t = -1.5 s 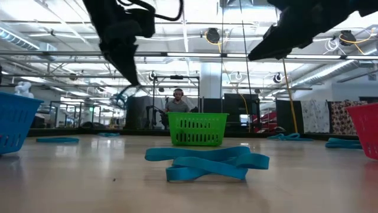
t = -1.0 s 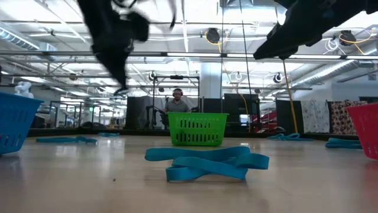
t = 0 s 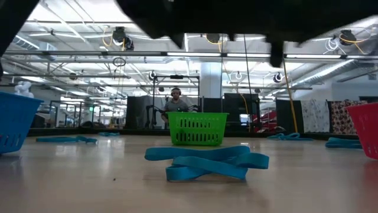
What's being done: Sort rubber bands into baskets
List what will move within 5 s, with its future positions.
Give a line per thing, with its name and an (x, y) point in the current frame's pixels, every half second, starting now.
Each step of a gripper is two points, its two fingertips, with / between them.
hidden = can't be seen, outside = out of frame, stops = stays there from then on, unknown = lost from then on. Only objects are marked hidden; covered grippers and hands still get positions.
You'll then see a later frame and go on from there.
robot's left gripper: outside outside outside outside (256, 76)/(260, 77) (195, 107)/(198, 108) (195, 130)/(198, 130) (190, 138)/(193, 139) (195, 114)/(195, 114) (237, 85)/(237, 85) (317, 26)/(317, 26)
robot's right gripper: (295, 17)/(292, 21) (300, 15)/(296, 19) (300, 18)/(297, 22) (300, 18)/(297, 22) (300, 18)/(297, 22) (301, 23)/(298, 26) (304, 34)/(301, 36) stops

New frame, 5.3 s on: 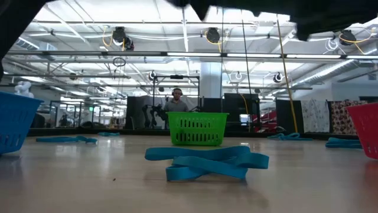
teal rubber band: (197, 154) (197, 154) (197, 154) (197, 154) (197, 154) (197, 154) (197, 154) (198, 153) (199, 153) (205, 129) (228, 57)
robot's left gripper: outside outside outside outside (366, 34)/outside (194, 67)/(186, 47) (180, 122)/(164, 118) (166, 154)/(147, 161) (169, 149)/(155, 156) (155, 158)/(153, 159) (255, 48)/(255, 48)
robot's right gripper: (303, 31)/(300, 33) (303, 31)/(300, 33) (303, 31)/(300, 33) (303, 31)/(300, 33) (303, 31)/(300, 33) (311, 32)/(304, 37) (323, 27)/(309, 35) (314, 38)/(300, 46) (312, 47)/(298, 55) (312, 47)/(298, 55) (322, 20)/(304, 30)

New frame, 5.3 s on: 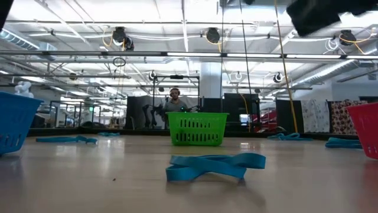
teal rubber band: (109, 134) (109, 134) (109, 134) (109, 134) (109, 134) (109, 134) (109, 134) (109, 134) (109, 134) (109, 134) (123, 116)
robot's left gripper: outside outside outside outside (352, 68)/(374, 57) (159, 85)/(153, 81) (121, 93)/(119, 95) (114, 121)/(118, 124) (111, 134)/(116, 136) (111, 138)/(114, 139) (120, 116)/(120, 116)
robot's right gripper: (315, 16)/(299, 25) (310, 21)/(302, 25) (308, 21)/(300, 25) (308, 21)/(300, 25) (308, 22)/(301, 26) (308, 22)/(301, 27) (308, 23)/(301, 27) (308, 27)/(300, 31) (307, 35)/(300, 37) (300, 35)/(295, 36) (302, 35)/(297, 37)

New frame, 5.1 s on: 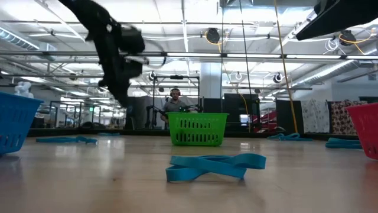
teal rubber band: (126, 112) (156, 77) (190, 49) (274, 33) hidden hidden hidden hidden hidden hidden hidden
robot's left gripper: (125, 109)/(125, 109) (164, 73)/(164, 73) (186, 34)/(186, 34) outside outside outside outside outside (309, 91)/(318, 91) (299, 101)/(304, 100) (307, 109)/(315, 110)
robot's right gripper: (302, 37)/(297, 39) (302, 38)/(298, 40) (302, 38)/(298, 40) (302, 38)/(298, 40) (303, 39)/(298, 41) (303, 39)/(298, 41) (303, 39)/(298, 41) (303, 39)/(298, 41) (310, 57)/(306, 58) (325, 80)/(327, 79) (327, 84)/(330, 82)

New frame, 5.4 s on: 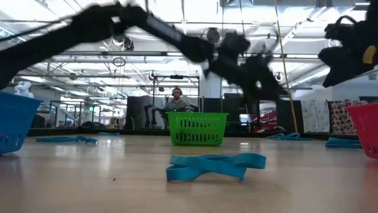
teal rubber band: (278, 137) (278, 137) (278, 137) (278, 137) (276, 135) (257, 124) (231, 98) (229, 86) (233, 85) (237, 85) (237, 86)
robot's left gripper: (286, 100)/(291, 94) (209, 90)/(212, 89) (193, 81)/(196, 78) (193, 73)/(195, 68) (194, 71)/(196, 67) (209, 82)/(212, 77) (222, 87)/(223, 85) (235, 54)/(235, 56) (233, 74)/(234, 77) (234, 81)/(234, 85) (234, 83)/(234, 83)
robot's right gripper: (325, 85)/(331, 83) (294, 89)/(299, 88) (283, 115)/(288, 114) (278, 135)/(283, 135) (280, 136)/(280, 136) (252, 123)/(252, 123) (231, 94)/(231, 94) (241, 85)/(241, 85) (243, 78)/(243, 78) (244, 78)/(244, 78) (240, 84)/(240, 84)

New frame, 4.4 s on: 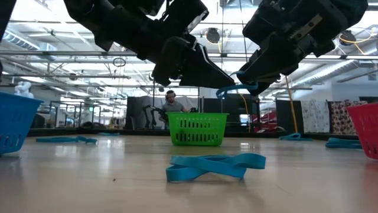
robot's left gripper: (234, 82)/(234, 85) (234, 83)/(234, 83) (234, 83)/(234, 84) (273, 23)/(273, 23) outside outside outside outside (257, 96)/(255, 91) (216, 151)/(211, 159) (212, 168)/(209, 171)
robot's right gripper: (244, 78)/(244, 78) (244, 80)/(244, 80) (237, 97)/(234, 100) (268, 116)/(267, 116) (293, 120)/(293, 118) (298, 105)/(299, 103) (298, 105)/(299, 102) (295, 104)/(297, 102) (282, 98)/(281, 98) (277, 92)/(276, 93) (278, 93)/(277, 93)

